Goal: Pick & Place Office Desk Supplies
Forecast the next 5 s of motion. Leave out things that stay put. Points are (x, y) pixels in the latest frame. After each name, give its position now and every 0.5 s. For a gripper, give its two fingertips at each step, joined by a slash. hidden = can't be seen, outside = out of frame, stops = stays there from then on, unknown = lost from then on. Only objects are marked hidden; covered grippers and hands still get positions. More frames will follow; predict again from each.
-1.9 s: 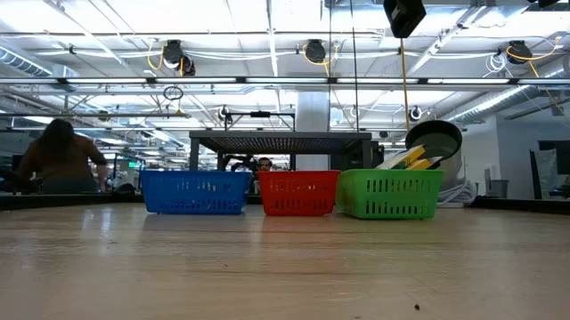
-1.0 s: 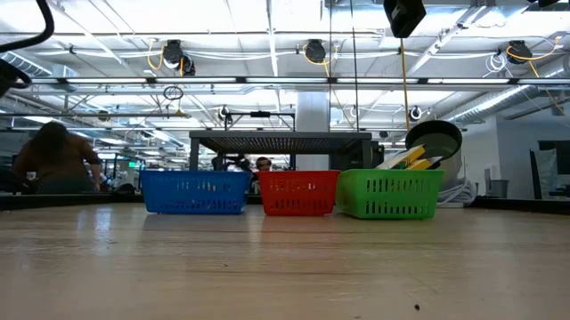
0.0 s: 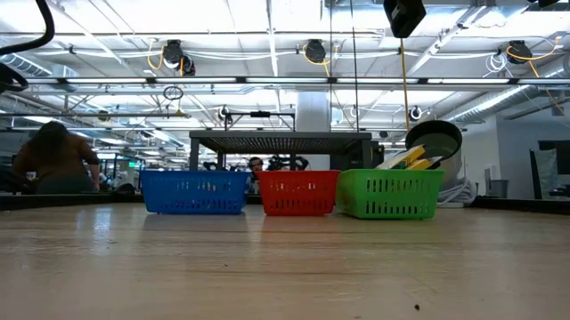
orange-handled scissors: hidden hidden hidden hidden (126, 75) (251, 68) hidden hidden hidden hidden hidden
robot's left gripper: outside outside outside outside (138, 60)/(138, 59) (267, 77)/(268, 76) (283, 81)/(290, 70) (318, 47)/(317, 15) outside outside outside

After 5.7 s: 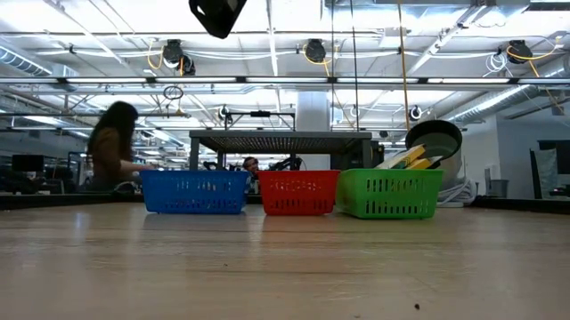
orange-handled scissors: hidden hidden hidden hidden (459, 78) (346, 84) (315, 102) hidden hidden hidden hidden
robot's left gripper: outside outside outside outside outside outside (320, 11)/outside (320, 11)/outside (317, 5)/outside (341, 101)/(346, 70) (359, 106)/(368, 81)
robot's right gripper: outside outside outside outside (434, 69)/(434, 70) (329, 56)/(329, 56) (296, 95)/(297, 95) (293, 72)/(297, 86) (341, 13)/(320, 47) outside outside

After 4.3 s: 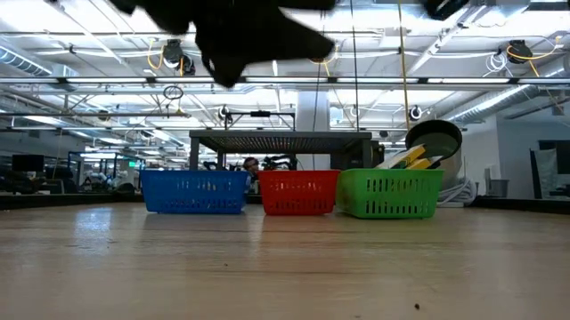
robot's left gripper: (330, 36)/outside (347, 122)/(354, 100) (365, 103)/(376, 79) (365, 104)/(376, 81) (365, 105)/(376, 83) (364, 107)/(375, 84) (364, 106)/(375, 85) (362, 105)/(373, 77) (358, 99)/(370, 64) (350, 106)/(358, 68) (383, 65)/(395, 35)

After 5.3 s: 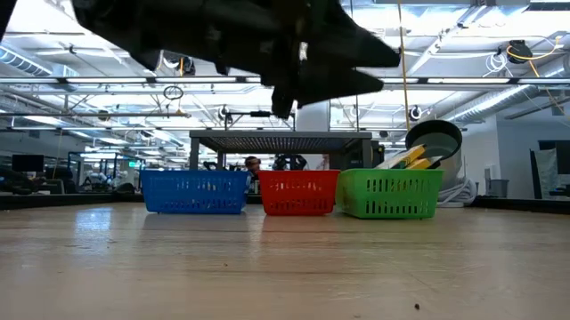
robot's left gripper: (384, 78)/(400, 53) (383, 85)/(400, 56) (386, 69)/(403, 33) outside outside outside outside outside outside outside outside
robot's right gripper: outside outside outside (411, 32)/(411, 32) outside outside outside outside outside outside outside

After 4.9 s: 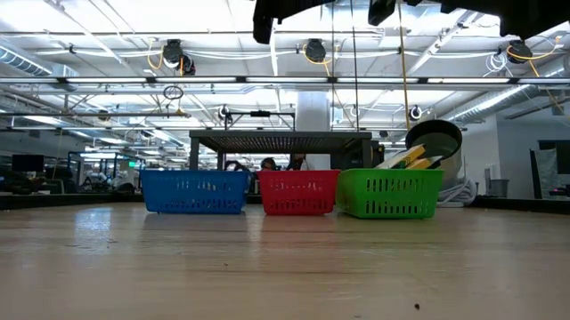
robot's left gripper: outside outside outside (299, 65)/(300, 64) (301, 75)/(308, 66) (298, 80)/(311, 62) (295, 107)/(304, 102) (272, 124)/(278, 121) (282, 164)/(288, 165) (291, 184)/(297, 187) (289, 198)/(295, 203)
robot's right gripper: outside outside outside outside outside outside outside outside outside/(356, 7) outside/(359, 2) outside/(359, 2)

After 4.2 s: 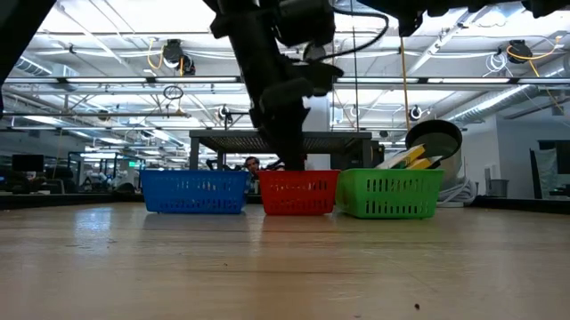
red plastic basket: (298, 192) (295, 189) (291, 186) (284, 171) (266, 108) (266, 90) (271, 96) (281, 104) (283, 110) (290, 112) (290, 112)
blue plastic basket: (195, 191) (193, 191) (192, 191) (188, 191) (172, 191) stops
robot's left gripper: (292, 167)/(298, 168) (293, 186)/(300, 190) (291, 206)/(296, 211) (272, 195)/(272, 196) (264, 116)/(264, 116) (265, 91)/(265, 91) (265, 104)/(265, 104) (279, 113)/(279, 113) (288, 119)/(288, 118) (293, 107)/(295, 107) (254, 36)/(256, 26)
robot's right gripper: outside/(359, 4) outside/(359, 2) outside/(359, 2) outside/(359, 2) outside/(359, 2) outside/(360, 4) outside/(359, 2) outside/(354, 3) (350, 18)/(348, 23) (349, 20)/(348, 25) outside/(374, 1)

